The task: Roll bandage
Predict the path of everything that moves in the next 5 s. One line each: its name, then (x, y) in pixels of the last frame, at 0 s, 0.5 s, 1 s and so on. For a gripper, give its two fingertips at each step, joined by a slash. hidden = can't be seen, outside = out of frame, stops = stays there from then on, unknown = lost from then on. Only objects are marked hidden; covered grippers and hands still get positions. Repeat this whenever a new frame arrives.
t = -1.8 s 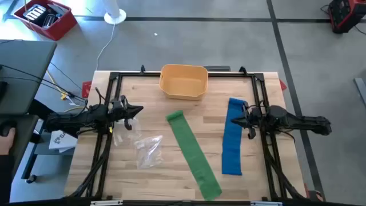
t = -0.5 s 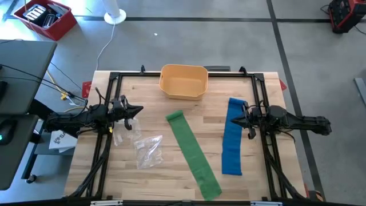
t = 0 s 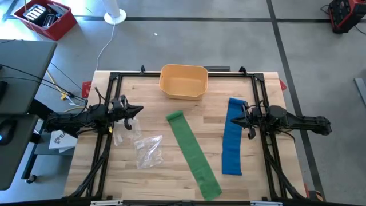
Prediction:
robot's left gripper: (143, 107)/(143, 107) (143, 106)/(143, 106) (150, 113)/(150, 113) (152, 115)/(154, 120) (159, 122)/(160, 124) (163, 122)/(164, 123) (164, 121)/(166, 121) (166, 122)/(170, 122) (165, 122)/(170, 121) (165, 124)/(169, 124) (162, 119)/(166, 119)

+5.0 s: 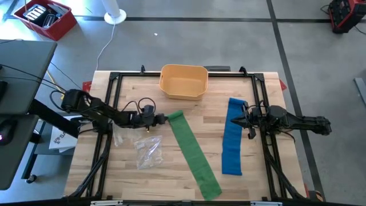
green bandage: (194, 154) (194, 154) (195, 154) (195, 154) (196, 154) (196, 154) (197, 154) (197, 154) (198, 153) (200, 150) (198, 145)
robot's left gripper: (162, 119)/(166, 119) (163, 118)/(167, 118) (166, 117)/(170, 117) (166, 118)/(170, 118) (172, 119)/(176, 119) (172, 119)/(177, 119) (175, 117)/(179, 117) (174, 115)/(178, 115) (179, 115)/(180, 115) (187, 111)/(187, 112) (178, 105)/(178, 105)

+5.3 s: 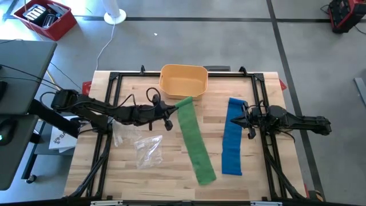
green bandage: (195, 141) (195, 139) (195, 139) (194, 139) (194, 138) (195, 140) (196, 144) (196, 149) stops
robot's left gripper: (178, 107)/(178, 107) (178, 105)/(178, 106) (177, 106)/(178, 107) (177, 106)/(177, 107) (177, 105)/(177, 105) (175, 104)/(175, 104) (179, 115)/(179, 115) (176, 126)/(176, 127) (176, 125)/(176, 125) (176, 126)/(176, 126) (177, 128)/(177, 128)
robot's right gripper: (230, 121)/(230, 121) (230, 121)/(230, 121) (230, 121)/(230, 121) (235, 109)/(235, 109) (226, 117)/(226, 117) (217, 135)/(217, 135) (207, 139)/(207, 139) (201, 126)/(201, 126) (193, 133)/(192, 127) (195, 129)/(195, 123) (193, 131)/(193, 125)

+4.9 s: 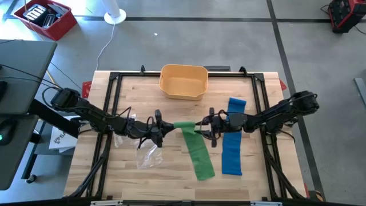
robot's left gripper: (177, 127)/(177, 127) (178, 129)/(177, 129) (180, 125)/(180, 130) (181, 122)/(181, 125) (180, 126)/(180, 126) (178, 136)/(178, 137) (179, 132)/(179, 134) (180, 126)/(180, 129) (179, 125)/(179, 125) (177, 120)/(177, 121) (177, 120)/(177, 120)
robot's right gripper: (194, 131)/(194, 125) (192, 128)/(192, 126) (193, 129)/(193, 128) (193, 129)/(194, 129) (194, 133)/(194, 128) (194, 135)/(193, 130) (193, 131)/(193, 130) (193, 133)/(193, 133) (194, 133)/(194, 130) (199, 123)/(200, 118) (190, 122)/(191, 119)

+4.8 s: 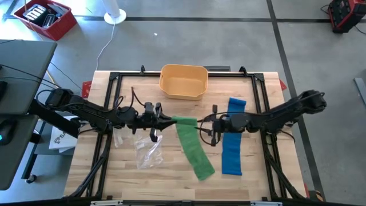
green bandage: (193, 147) (192, 144) (191, 143) (190, 143) (189, 142) (187, 138) (188, 139) (189, 143) (189, 147) stops
robot's left gripper: (177, 120)/(177, 120) (175, 118)/(175, 118) (174, 113)/(174, 113) (175, 111)/(175, 111) (173, 117)/(173, 117) (161, 107)/(162, 107) (167, 109)/(167, 109) (173, 124)/(173, 124) (173, 129)/(173, 129) stops
robot's right gripper: (194, 127)/(194, 122) (189, 124)/(189, 124) (190, 135)/(190, 135) (190, 135)/(190, 135) (189, 139)/(189, 139) (191, 135)/(191, 135) (191, 140)/(191, 140) (188, 137)/(188, 137) (193, 132)/(193, 125) (197, 131)/(196, 124) (188, 134)/(188, 126)

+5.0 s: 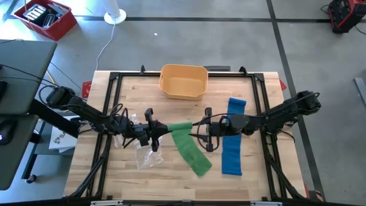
green bandage: (189, 148) (189, 149) (190, 149) (189, 148) (188, 144) (185, 142) (185, 142) (186, 141) (187, 139) (187, 139) (185, 142)
robot's left gripper: (173, 129)/(173, 130) (174, 127)/(174, 130) (175, 126)/(175, 130) (175, 126)/(175, 126) (171, 120)/(171, 120) (169, 122)/(169, 122) (169, 122)/(169, 122) (168, 125)/(168, 125) (170, 130)/(170, 131) (169, 130)/(168, 131) (166, 129)/(166, 129)
robot's right gripper: (188, 134)/(188, 126) (187, 129)/(187, 129) (188, 130)/(188, 129) (188, 128)/(188, 127) (194, 130)/(194, 124) (192, 122)/(192, 116) (183, 125)/(183, 118) (179, 117)/(179, 117) (182, 111)/(182, 111) (181, 122)/(181, 122) (179, 127)/(179, 127)

